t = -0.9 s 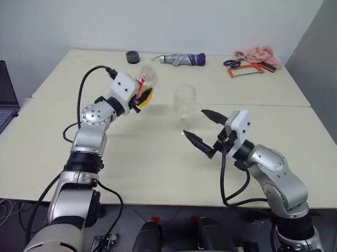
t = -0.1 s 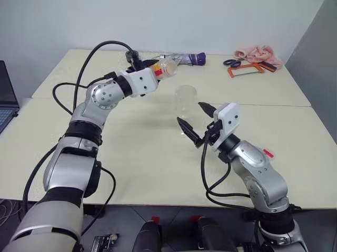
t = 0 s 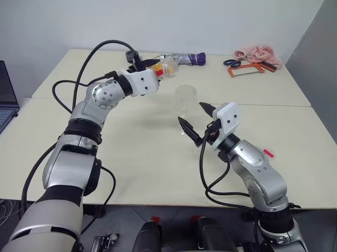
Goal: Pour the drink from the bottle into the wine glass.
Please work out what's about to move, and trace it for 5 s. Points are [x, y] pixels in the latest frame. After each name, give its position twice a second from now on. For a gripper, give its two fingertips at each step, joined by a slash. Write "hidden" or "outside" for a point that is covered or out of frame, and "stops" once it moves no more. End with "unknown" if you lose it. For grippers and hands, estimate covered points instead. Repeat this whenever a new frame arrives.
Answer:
clear plastic bottle with red stripe: [160, 69] [163, 65] [167, 63] [169, 62] [170, 61] [171, 62] [170, 60] [170, 58] [169, 55] [168, 53] [167, 51]
left gripper: [160, 60]/[159, 79] [165, 56]/[161, 75] [171, 54]/[164, 73] [172, 53]/[165, 72] [174, 51]/[166, 70] [175, 53]/[167, 72] [175, 52]/[167, 70] [175, 50]/[166, 68] [175, 48]/[166, 66] [175, 46]/[165, 64] [175, 44]/[164, 62]
right gripper: [178, 117]/[199, 102] [179, 114]/[201, 101] [183, 118]/[206, 105] [190, 119]/[214, 105] [193, 126]/[215, 110] [199, 122]/[219, 104] [200, 120]/[219, 102] [199, 121]/[218, 102] [198, 122]/[217, 103] [197, 123]/[215, 105] [196, 124]/[214, 107]

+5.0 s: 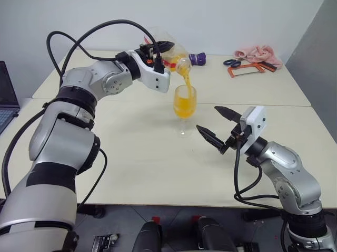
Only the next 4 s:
clear plastic bottle with red stripe: [167, 51] [167, 50] [169, 50] [169, 51] [143, 67] [115, 95] [107, 108] stops
left gripper: [175, 44]/[164, 62] [174, 44]/[164, 62] [175, 42]/[167, 60] [171, 39]/[169, 59] [135, 60]/[148, 70] [101, 91]/[122, 91] [91, 108]/[114, 106] [89, 115]/[116, 114] [86, 122]/[119, 121]
right gripper: [196, 124]/[214, 107] [196, 125]/[214, 107] [196, 125]/[213, 107] [194, 125]/[212, 107] [186, 130]/[203, 110] [172, 139]/[186, 116] [168, 143]/[181, 120] [176, 143]/[190, 123] [183, 144]/[199, 126]

